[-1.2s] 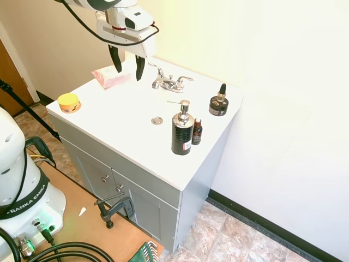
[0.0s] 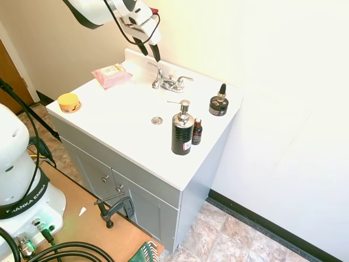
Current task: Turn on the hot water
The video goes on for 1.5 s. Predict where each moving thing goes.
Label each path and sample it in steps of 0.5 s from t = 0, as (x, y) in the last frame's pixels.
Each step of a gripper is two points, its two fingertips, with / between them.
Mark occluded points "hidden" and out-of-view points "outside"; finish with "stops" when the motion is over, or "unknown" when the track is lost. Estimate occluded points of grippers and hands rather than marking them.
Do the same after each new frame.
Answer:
robot gripper with black fingers: (146, 55)/(158, 61) (151, 60)/(163, 66) (153, 67)/(165, 71) (153, 71)/(166, 75)

